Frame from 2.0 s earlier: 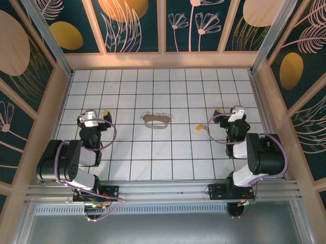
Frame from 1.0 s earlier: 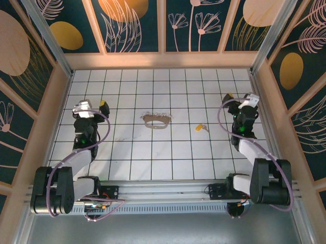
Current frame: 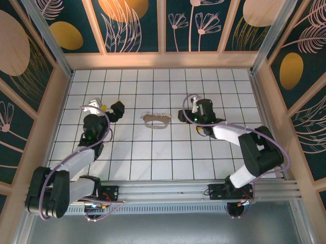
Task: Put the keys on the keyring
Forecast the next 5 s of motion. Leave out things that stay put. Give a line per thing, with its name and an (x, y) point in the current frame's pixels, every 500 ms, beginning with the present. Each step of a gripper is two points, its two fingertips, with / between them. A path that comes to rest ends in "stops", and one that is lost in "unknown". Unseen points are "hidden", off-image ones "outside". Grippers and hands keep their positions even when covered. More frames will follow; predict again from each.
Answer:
metal keyring holder with rings: (156, 120) (156, 120) (156, 120) (156, 120) (155, 120) (153, 119) (167, 116) (159, 113) (160, 112) (165, 110) (164, 110)
robot's left gripper: (106, 105)/(120, 101) (122, 107)/(135, 104) (123, 107)/(136, 104) (123, 107)/(136, 104) (123, 106)/(136, 104) (123, 106)/(135, 102) (128, 100)/(139, 99) (136, 94)/(144, 95) (149, 92)/(152, 94) (155, 95)/(157, 97) (158, 97)/(160, 100)
robot's right gripper: (181, 113)/(190, 113) (167, 118)/(171, 117) (166, 120)/(170, 118) (169, 121)/(172, 120) (170, 120)/(170, 120) (167, 115)/(167, 115) (168, 109)/(168, 109) (166, 104)/(166, 104) (161, 100)/(161, 99) stops

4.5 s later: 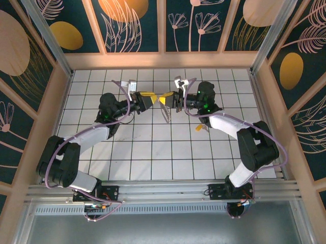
metal keyring holder with rings: (165, 110) (164, 110) (158, 110) (159, 111) (163, 112) (167, 113) (167, 114) (169, 113) (167, 110) (166, 106) (166, 103)
robot's left gripper: (155, 95)/(156, 97) (158, 97)/(160, 99) (159, 97)/(160, 98) (160, 98)/(160, 98) (162, 99)/(162, 99) (164, 99)/(164, 99) (166, 100)/(166, 100) (166, 102)/(166, 102) (163, 96)/(165, 100) (154, 91)/(159, 95) (155, 89)/(159, 93)
robot's right gripper: (160, 98)/(160, 98) (160, 98)/(160, 98) (160, 98)/(160, 98) (161, 98)/(161, 98) (166, 99)/(167, 96) (172, 101)/(174, 97) (170, 104)/(171, 100) (169, 103)/(169, 103) (169, 99)/(169, 99) (170, 92)/(170, 92) (168, 90)/(168, 90)

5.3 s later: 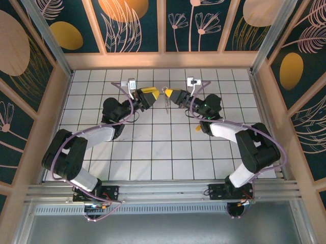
metal keyring holder with rings: (167, 101) (164, 102) (161, 104) (160, 104) (161, 103) (163, 105) (166, 107) (168, 109) (167, 109) (167, 108) (172, 103)
robot's left gripper: (156, 89)/(159, 92) (158, 90)/(159, 92) (158, 91)/(159, 92) (159, 91)/(159, 92) (159, 92)/(160, 92) (161, 93)/(161, 93) (167, 96)/(167, 96) (167, 97)/(167, 97) (167, 97)/(167, 97) (165, 93)/(167, 96) (158, 87)/(161, 90)
robot's right gripper: (167, 90)/(167, 90) (165, 91)/(165, 91) (163, 91)/(163, 91) (162, 91)/(162, 91) (162, 92)/(162, 92) (166, 91)/(167, 91) (175, 93)/(177, 92) (172, 98)/(173, 96) (170, 99)/(171, 98) (171, 98)/(171, 98) (175, 93)/(175, 93)

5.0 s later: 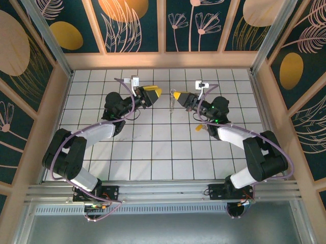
metal keyring holder with rings: (172, 103) (169, 104) (165, 103) (164, 102) (163, 102) (162, 102) (161, 103) (163, 107) (166, 104) (160, 104) (155, 101)
robot's left gripper: (158, 87)/(161, 90) (159, 89)/(161, 90) (159, 89)/(160, 90) (160, 90)/(161, 91) (161, 91)/(162, 92) (161, 90)/(162, 91) (162, 90)/(162, 90) (163, 92)/(163, 92) (164, 92)/(164, 92) (159, 90)/(159, 90) (152, 87)/(152, 87)
robot's right gripper: (175, 93)/(175, 93) (171, 93)/(171, 93) (168, 91)/(168, 91) (166, 90)/(166, 90) (164, 91)/(164, 91) (164, 91)/(164, 91) (164, 91)/(164, 91) (170, 91)/(172, 91) (191, 101)/(196, 100) (193, 113)/(198, 113) (193, 115)/(198, 115)

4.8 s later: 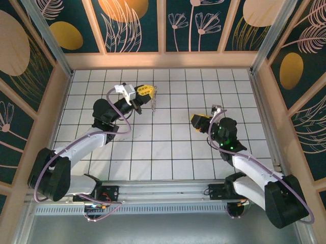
metal keyring holder with rings: (154, 101) (157, 101) (157, 104) (154, 105) (151, 106) (151, 106) (153, 106) stops
robot's left gripper: (154, 88)/(154, 88) (152, 88)/(152, 88) (152, 91)/(152, 91) (151, 91)/(151, 91) (150, 93)/(150, 93) stops
robot's right gripper: (193, 115)/(198, 115) (195, 114)/(201, 116) (204, 117)/(209, 120) (204, 119)/(208, 121) (201, 120)/(205, 122) (200, 120)/(204, 122) (201, 121)/(204, 122) (201, 122)/(204, 124) (200, 124)/(201, 124) (199, 123)/(199, 123) (199, 120)/(200, 120)

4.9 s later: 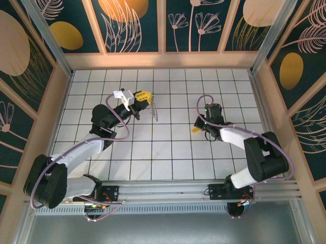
key with yellow tag: (199, 129) (199, 129) (198, 129) (199, 129) (199, 129) (201, 127) (198, 124) (193, 121) stops
robot's right gripper: (199, 120)/(199, 120) (197, 125)/(202, 127) (196, 133)/(202, 136) (196, 131)/(202, 134) (197, 127)/(203, 131) (199, 121)/(204, 125) (196, 121)/(200, 123) (192, 122)/(194, 123) (195, 114)/(200, 116) (195, 115)/(201, 117) (194, 118)/(199, 120)

